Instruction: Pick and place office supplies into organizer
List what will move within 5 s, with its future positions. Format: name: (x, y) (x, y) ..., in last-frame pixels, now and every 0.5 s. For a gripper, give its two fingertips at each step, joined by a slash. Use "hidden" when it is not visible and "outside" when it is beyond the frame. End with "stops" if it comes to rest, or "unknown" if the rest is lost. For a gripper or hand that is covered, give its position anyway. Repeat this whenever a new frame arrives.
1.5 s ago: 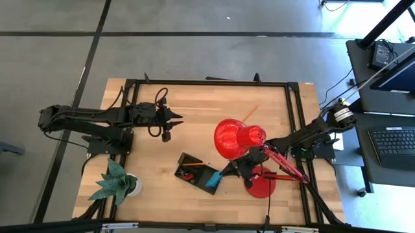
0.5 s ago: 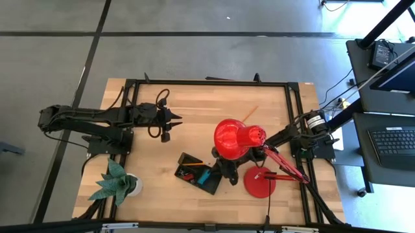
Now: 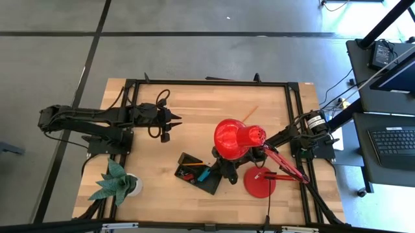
robot's right gripper: (208, 171)/(208, 171) (209, 171)/(208, 170) (210, 173)/(207, 168) (214, 174)/(210, 168) (215, 175)/(211, 169) (219, 175)/(214, 169) (213, 156)/(213, 149) (216, 146)/(219, 141) (220, 144)/(224, 140) stops

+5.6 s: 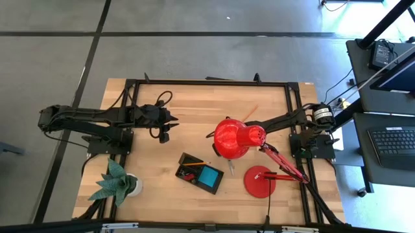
blue-handled scissors: (230, 163) (230, 163) (230, 163) (232, 162) (234, 161) (236, 160) (235, 155) hidden hidden (208, 144) (207, 143)
robot's left gripper: (178, 120)/(179, 124) (178, 120)/(179, 124) (178, 120)/(179, 124) (178, 120)/(179, 124) (178, 120)/(179, 124) (178, 120)/(179, 124) (178, 120)/(179, 124) (184, 122)/(184, 126) (192, 125)/(191, 130) (198, 131)/(196, 136) (198, 135)/(196, 138)
robot's right gripper: (219, 144)/(225, 140) (220, 144)/(227, 140) (221, 146)/(228, 142) (222, 147)/(229, 142) (222, 147)/(228, 141) (224, 145)/(226, 143) (216, 143)/(218, 141) (202, 129)/(203, 125) (201, 137)/(201, 134) (200, 141)/(200, 138) (197, 142)/(197, 139)

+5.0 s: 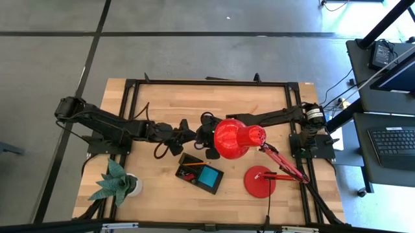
blue-handled scissors: (207, 143) (207, 144) (206, 145) (205, 146) (203, 142) (201, 138) (195, 134) (178, 142) (179, 152) (182, 152) (186, 152)
robot's left gripper: (198, 135)/(196, 138) (198, 136)/(196, 138) (197, 140)/(196, 141) (197, 141)/(196, 142) (196, 139)/(196, 139) (191, 132)/(191, 132) (181, 128)/(180, 129) (167, 136)/(167, 138) (167, 143)/(166, 144) (172, 141)/(170, 145) (173, 141)/(172, 145)
robot's right gripper: (197, 142)/(197, 139) (195, 145)/(195, 142) (196, 146)/(195, 143) (195, 146)/(195, 142) (198, 140)/(198, 129) (210, 131)/(212, 120) (218, 127)/(220, 117) (226, 123)/(229, 114) stops

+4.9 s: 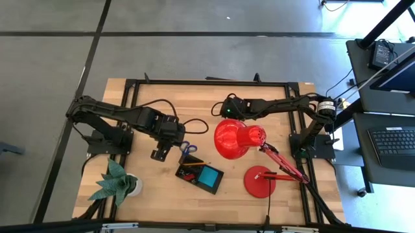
blue-handled scissors: (186, 152) (186, 152) (187, 153) (194, 157) (196, 160) stops
robot's left gripper: (174, 141)/(172, 145) (174, 136)/(173, 140) (179, 139)/(177, 143) (183, 141)/(181, 145) (180, 131)/(179, 135) (188, 123)/(186, 127) (182, 116)/(181, 120) stops
robot's right gripper: (224, 122)/(227, 113) (224, 122)/(227, 113) (224, 122)/(227, 113) (224, 122)/(227, 113) (229, 124)/(231, 116) (233, 126)/(235, 117) (248, 124)/(249, 115) (248, 120)/(249, 110) (248, 121)/(246, 112) (249, 123)/(247, 116) (248, 123)/(247, 121)

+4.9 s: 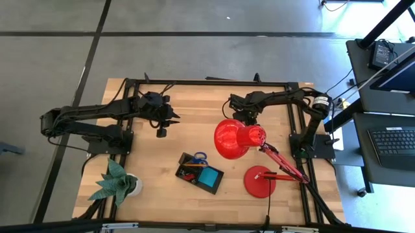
orange pencil: hidden hidden hidden hidden (202, 124) (202, 124) (202, 124) (202, 124) (197, 124) (192, 124) (192, 124)
robot's left gripper: (180, 118)/(180, 122) (181, 117)/(181, 121) (183, 115)/(183, 119) (184, 115)/(184, 119) (185, 119)/(186, 123) (184, 122)/(184, 126) stops
robot's right gripper: (248, 123)/(247, 120) (245, 123)/(245, 123) (228, 121)/(228, 120) (210, 124)/(210, 124) (202, 127)/(202, 127) stops

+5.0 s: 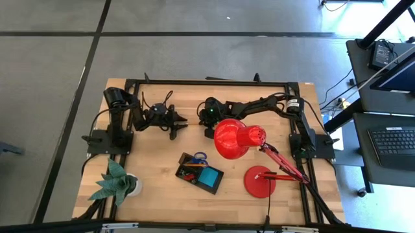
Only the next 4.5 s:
robot's left gripper: (185, 124)/(186, 128) (184, 123)/(184, 128) (184, 124)/(184, 128) (184, 126)/(185, 127) (185, 127)/(185, 127) (185, 127)/(185, 127) (185, 127)/(185, 127) (185, 126)/(185, 127) (186, 121)/(186, 121) (185, 117)/(185, 117)
robot's right gripper: (201, 126)/(201, 126) (201, 126)/(201, 126) (201, 126)/(201, 126) (201, 126)/(201, 126) (201, 126)/(201, 125) (198, 127)/(199, 123) (193, 120)/(195, 110) (204, 117)/(207, 107) (207, 119)/(211, 110) (214, 109)/(218, 100)

